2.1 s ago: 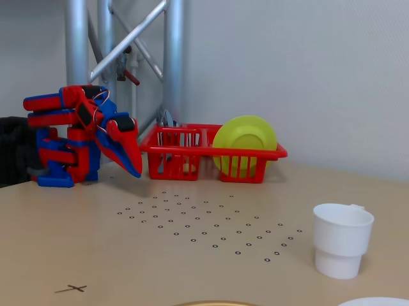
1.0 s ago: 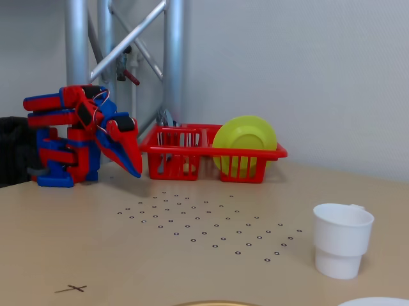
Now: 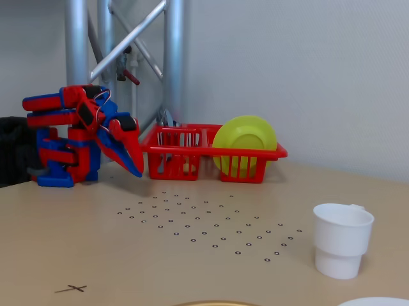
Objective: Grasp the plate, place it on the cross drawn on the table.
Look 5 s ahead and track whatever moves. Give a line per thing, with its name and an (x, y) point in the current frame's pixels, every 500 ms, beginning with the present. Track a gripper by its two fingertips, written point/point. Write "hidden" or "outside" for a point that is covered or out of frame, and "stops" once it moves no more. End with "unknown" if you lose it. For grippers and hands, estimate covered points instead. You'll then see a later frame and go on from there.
lime green plate: (245, 147) (245, 147) (245, 147) (245, 147) (245, 147) (245, 147) (245, 147) (245, 147) (246, 146) (246, 145) (250, 126)
gripper: (146, 178)/(146, 178) (157, 158)/(155, 156) (184, 115)/(193, 104) (219, 116)/(233, 106) (232, 139)/(248, 131) (234, 151)/(249, 144) (235, 150)/(245, 146) (234, 147)/(235, 147) (236, 147)/(237, 146) (236, 146)/(237, 146) (242, 124)/(243, 123)

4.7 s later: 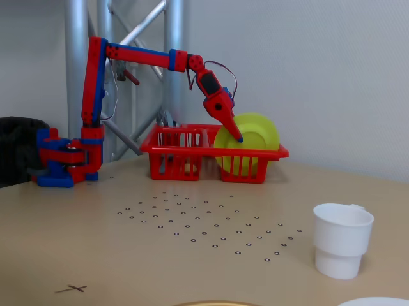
lime green plate: (247, 145) (252, 114) (254, 80) (233, 39) (189, 65) (140, 113) (108, 180) (84, 239) (76, 250) (72, 264) (74, 275)
gripper: (236, 144)/(237, 143) (242, 117)/(243, 116) (246, 85)/(246, 84) (216, 49)/(216, 48) (177, 76)/(177, 76) (138, 104)/(137, 104) (96, 192)/(94, 192) (90, 219)/(89, 219) (75, 232)/(68, 232) (68, 259)/(54, 259) (68, 259)/(42, 261)

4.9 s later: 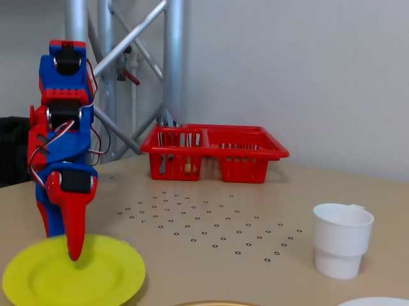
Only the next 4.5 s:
gripper: (68, 264)/(43, 265) (92, 232)/(67, 233) (149, 163)/(149, 163) (198, 102)/(198, 102) (174, 111)/(174, 111) (166, 147)/(166, 147) (148, 176)/(148, 177) stops

